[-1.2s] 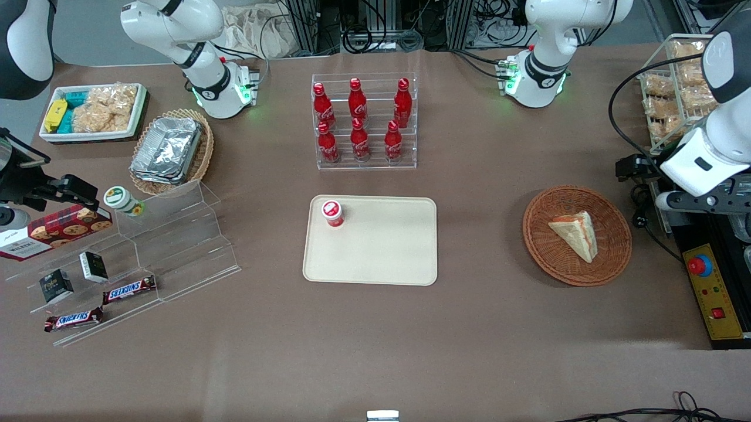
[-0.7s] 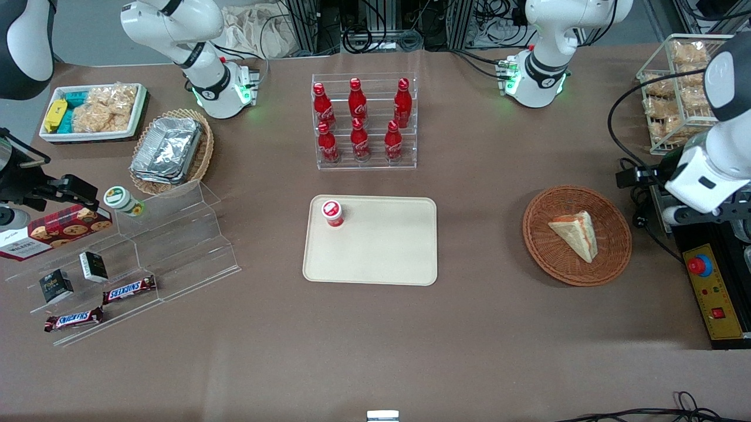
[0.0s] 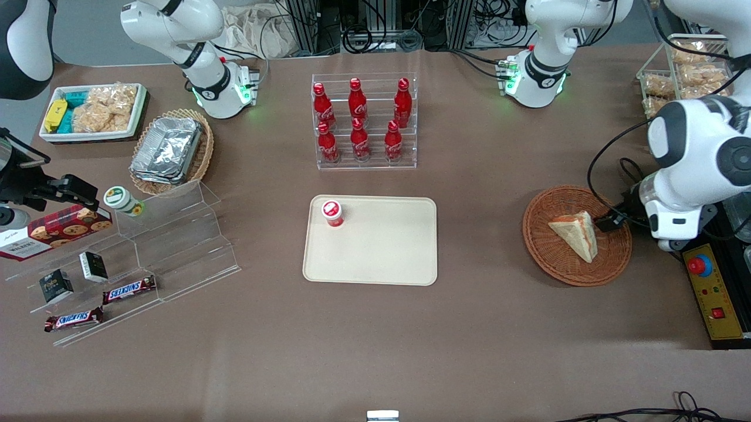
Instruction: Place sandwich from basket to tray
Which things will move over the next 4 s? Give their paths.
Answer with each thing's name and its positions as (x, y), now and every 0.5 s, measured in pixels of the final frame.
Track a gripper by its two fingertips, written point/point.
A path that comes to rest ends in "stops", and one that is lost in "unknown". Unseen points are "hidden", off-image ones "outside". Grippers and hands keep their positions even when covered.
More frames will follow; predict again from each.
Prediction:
triangular sandwich: (576, 233) (576, 233) (576, 233) (581, 232) (567, 231) (494, 232) (458, 236) (438, 241) (417, 247)
right gripper: (640, 218)/(643, 236) (609, 221)/(614, 240) (586, 224)/(592, 243) (584, 225)/(591, 243) (569, 225)/(577, 239) (491, 230)/(504, 235) (454, 234)/(468, 237) (433, 240)/(447, 242) (413, 245)/(427, 247)

